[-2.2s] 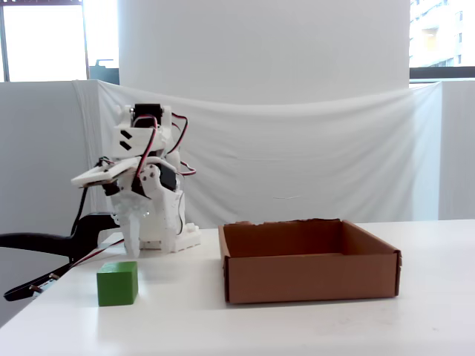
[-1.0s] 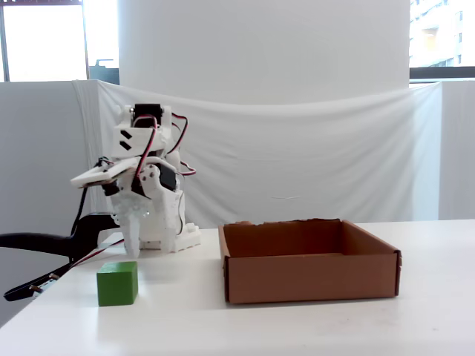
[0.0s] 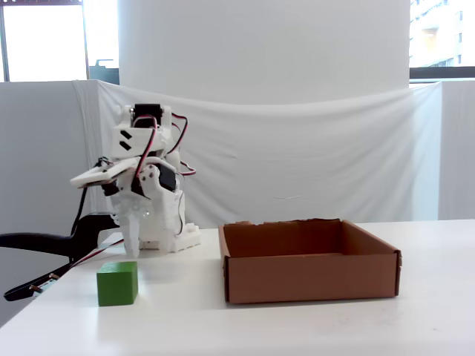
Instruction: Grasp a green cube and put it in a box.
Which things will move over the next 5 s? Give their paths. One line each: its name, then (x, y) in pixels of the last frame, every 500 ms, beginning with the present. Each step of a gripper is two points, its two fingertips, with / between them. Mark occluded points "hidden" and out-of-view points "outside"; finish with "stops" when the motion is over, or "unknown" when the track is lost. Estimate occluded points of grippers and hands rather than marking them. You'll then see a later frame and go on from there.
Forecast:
green cube: (117, 283) (117, 283) (117, 283) (117, 283) (117, 283) (117, 283) (114, 283) (111, 280) (130, 258) (212, 215) (277, 228)
gripper: (142, 282)/(151, 282) (146, 282)/(154, 281) (138, 257)/(153, 256) (106, 253)/(132, 252) (98, 285)/(126, 283) (96, 310)/(124, 308) (98, 321)/(116, 320) (100, 323)/(111, 322) (112, 292)/(122, 291) (204, 246)/(213, 245) (263, 261)/(270, 259)

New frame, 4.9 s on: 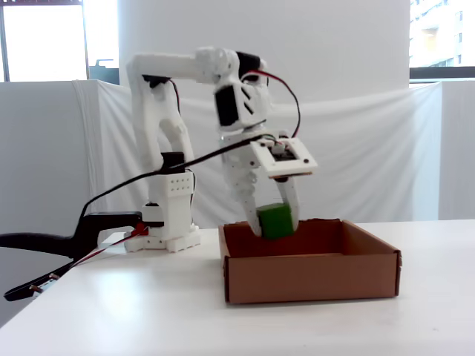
green cube: (275, 221) (281, 255) stops
gripper: (256, 252)/(264, 250) (262, 270)/(274, 267) (218, 228)/(235, 224) (155, 256)/(164, 255) (149, 281)/(157, 280) stops

